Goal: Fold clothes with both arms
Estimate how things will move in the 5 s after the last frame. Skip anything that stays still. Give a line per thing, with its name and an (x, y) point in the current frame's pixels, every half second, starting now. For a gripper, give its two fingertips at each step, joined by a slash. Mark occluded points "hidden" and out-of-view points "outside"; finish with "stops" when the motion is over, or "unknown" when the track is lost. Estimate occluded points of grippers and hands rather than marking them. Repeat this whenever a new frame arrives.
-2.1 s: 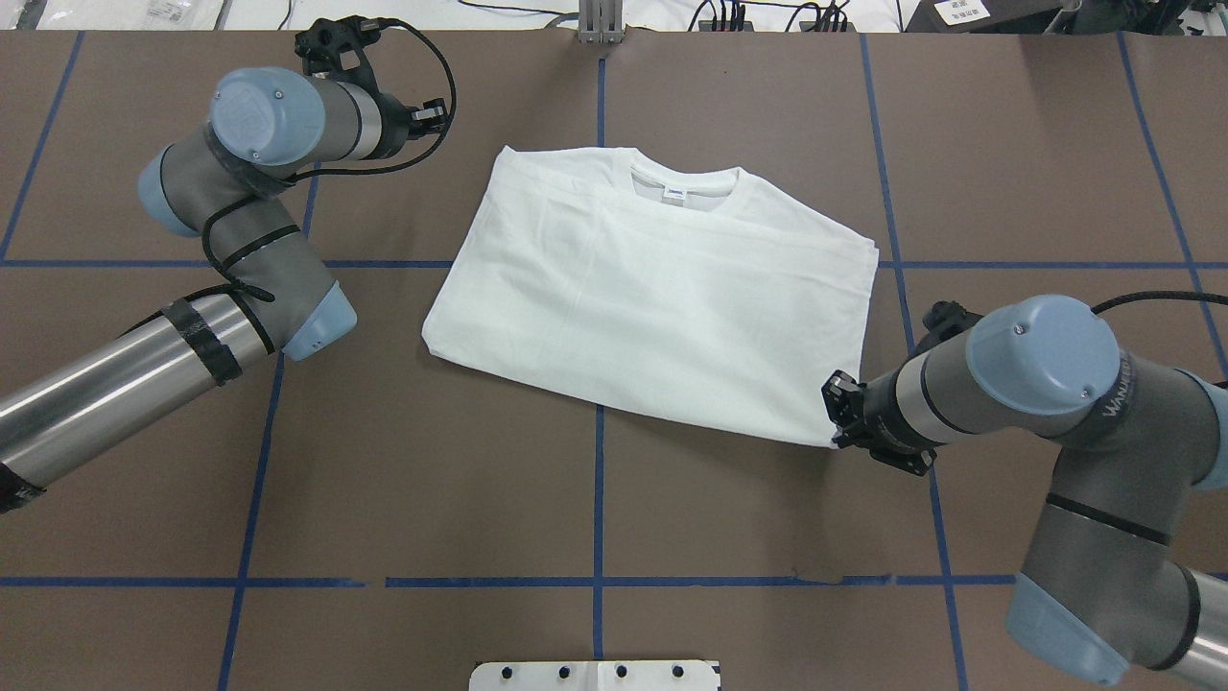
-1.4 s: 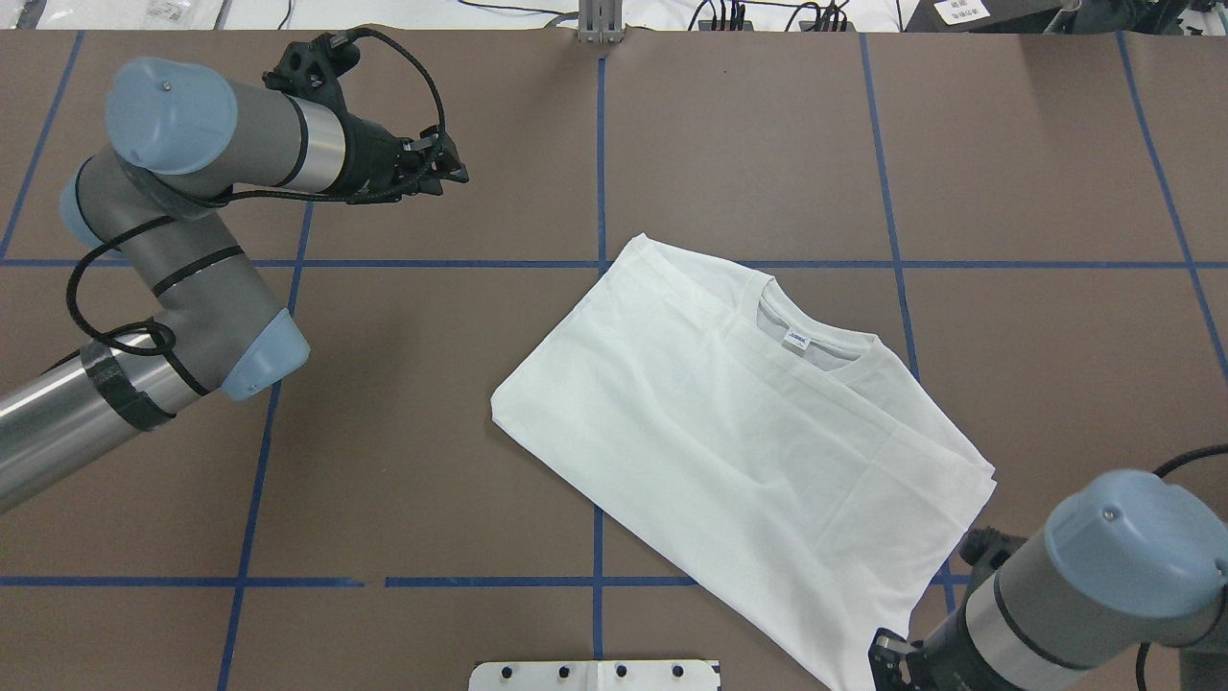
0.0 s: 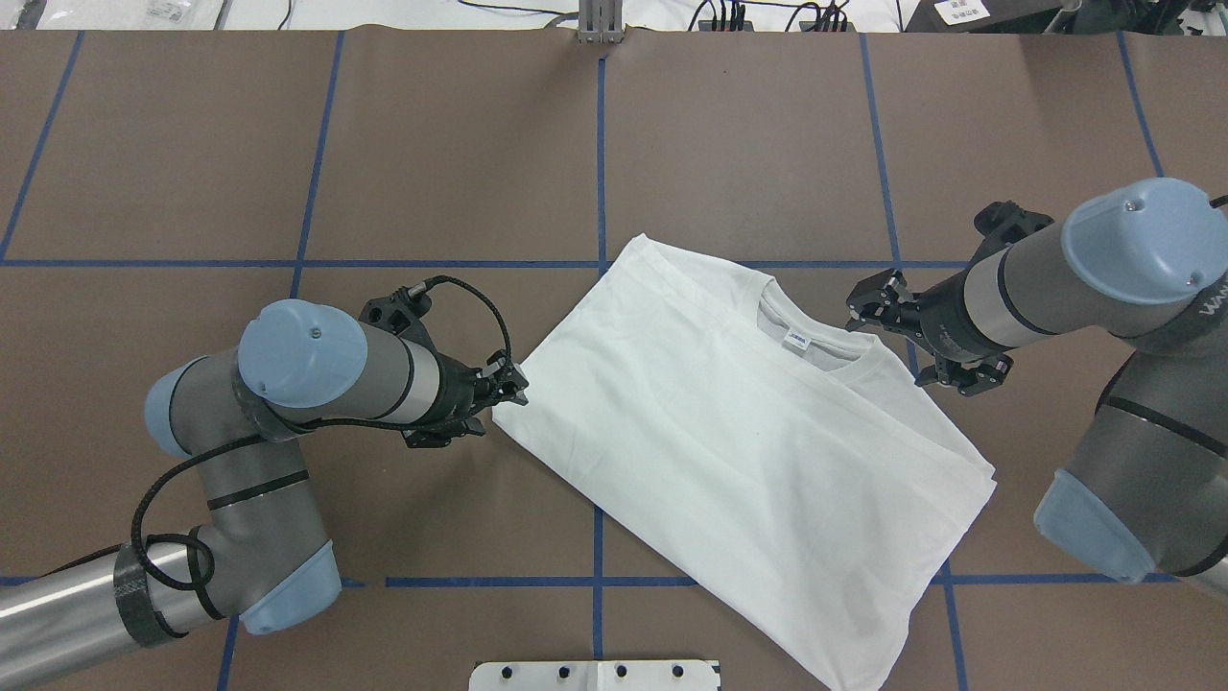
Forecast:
white t-shirt: (748, 451) (748, 451) (748, 449) (716, 430) (659, 387) (637, 365) stops
robot's left gripper: (485, 424)/(524, 397) (487, 432)/(523, 407) (502, 421)/(511, 414) (484, 368)/(484, 368) (467, 227)/(467, 227) (488, 130)/(499, 124) (484, 119)/(508, 106) (477, 133)/(502, 119) stops
robot's right gripper: (852, 328)/(916, 377) (853, 324)/(916, 372) (854, 325)/(917, 373) (855, 325)/(917, 373) (846, 320)/(908, 368) (811, 316)/(873, 363) (769, 348)/(832, 392) (742, 399)/(801, 448) (741, 444)/(798, 495) (761, 471)/(817, 519) (759, 490)/(813, 534)

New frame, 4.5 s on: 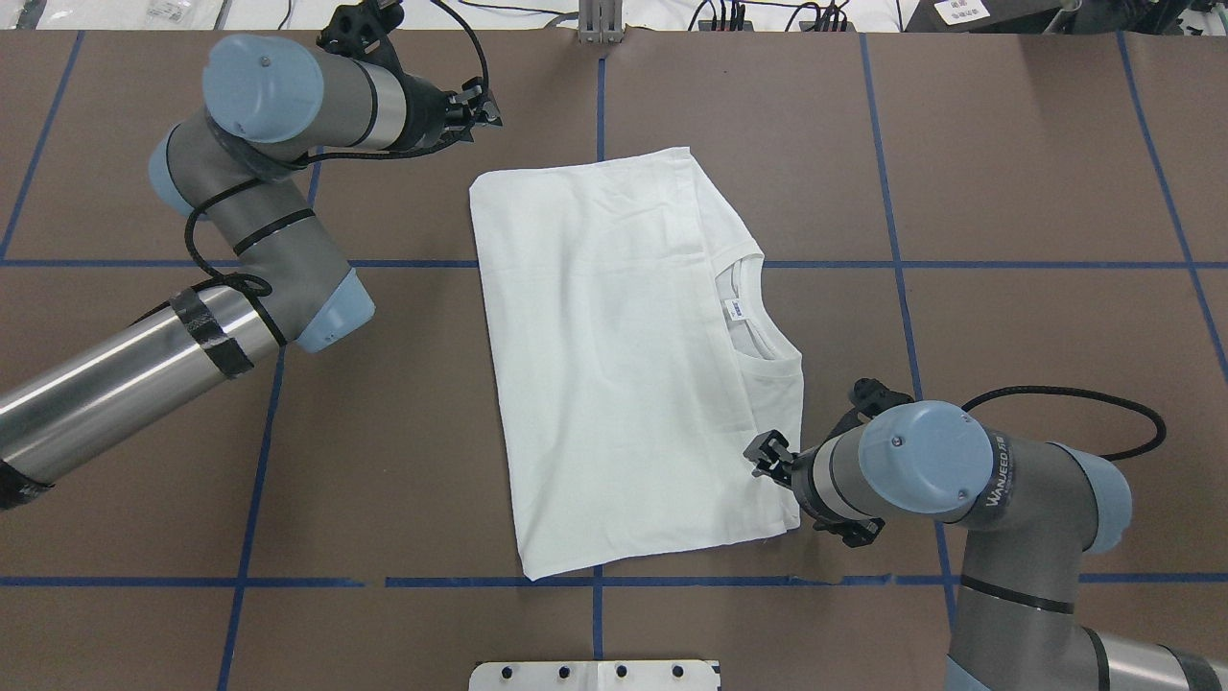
white t-shirt: (637, 365) (637, 365) (637, 365) (637, 365) (639, 379) (641, 394) (643, 401) (643, 401) (643, 401) (644, 399) (647, 372)
robot's left gripper: (473, 134)/(499, 120) (469, 137)/(495, 122) (469, 136)/(496, 122) (466, 139)/(492, 124) (469, 286)/(497, 265) (466, 477)/(495, 454) (481, 585)/(513, 559) (483, 608)/(515, 583) (501, 598)/(507, 593) (513, 586)/(513, 586) (526, 516)/(527, 516)
robot's right gripper: (761, 472)/(817, 520) (759, 491)/(812, 535) (770, 506)/(795, 527) (778, 516)/(780, 518) (776, 529)/(778, 532) (763, 569)/(765, 571) (759, 582)/(761, 584) (758, 583)/(760, 585) (758, 583)/(760, 585) (757, 582)/(759, 584) (775, 497)/(777, 500)

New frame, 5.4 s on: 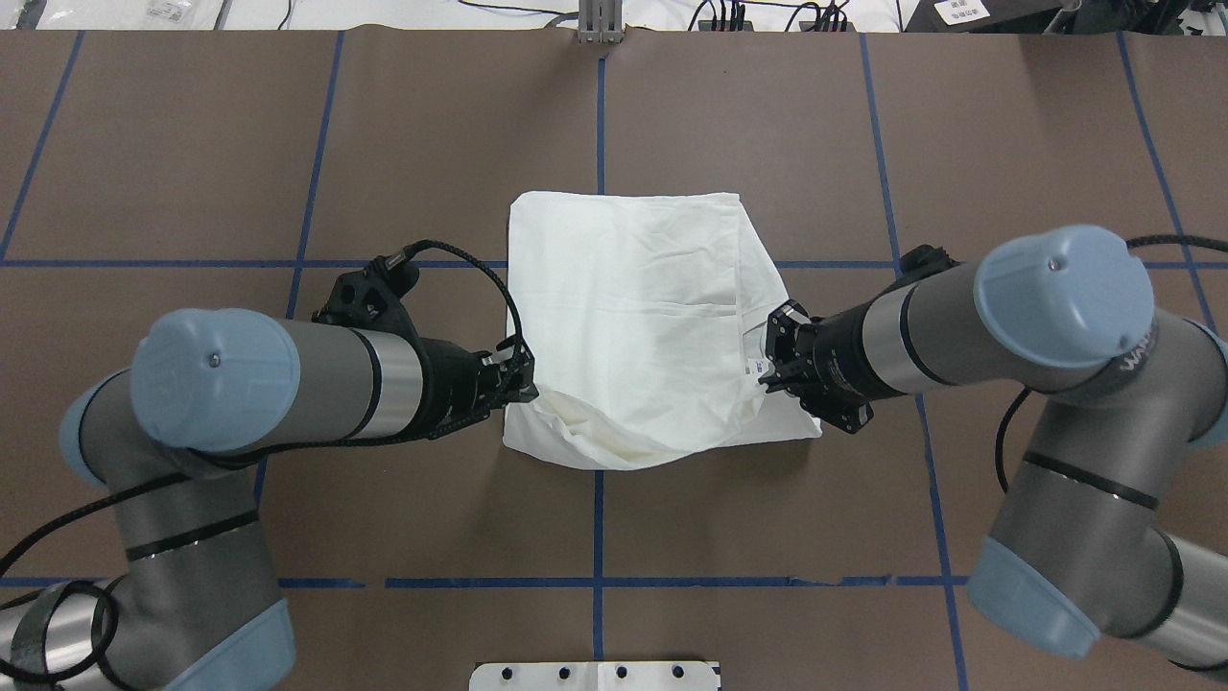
white t-shirt: (645, 330) (646, 314) (648, 298) stops
robot's left gripper: (531, 389)/(532, 388) (517, 280)/(518, 279) (520, 230)/(521, 230) (513, 196)/(516, 194) (474, 167)/(501, 152) (405, 162)/(434, 156) (234, 139)/(267, 149) (20, 136)/(60, 153) outside outside outside
robot's right gripper: (766, 379)/(768, 382) (743, 268)/(745, 270) (733, 223)/(734, 225) (734, 201)/(743, 209) (774, 133)/(830, 167) (945, 110)/(1013, 132) (1151, 150)/(1222, 152) outside outside outside outside

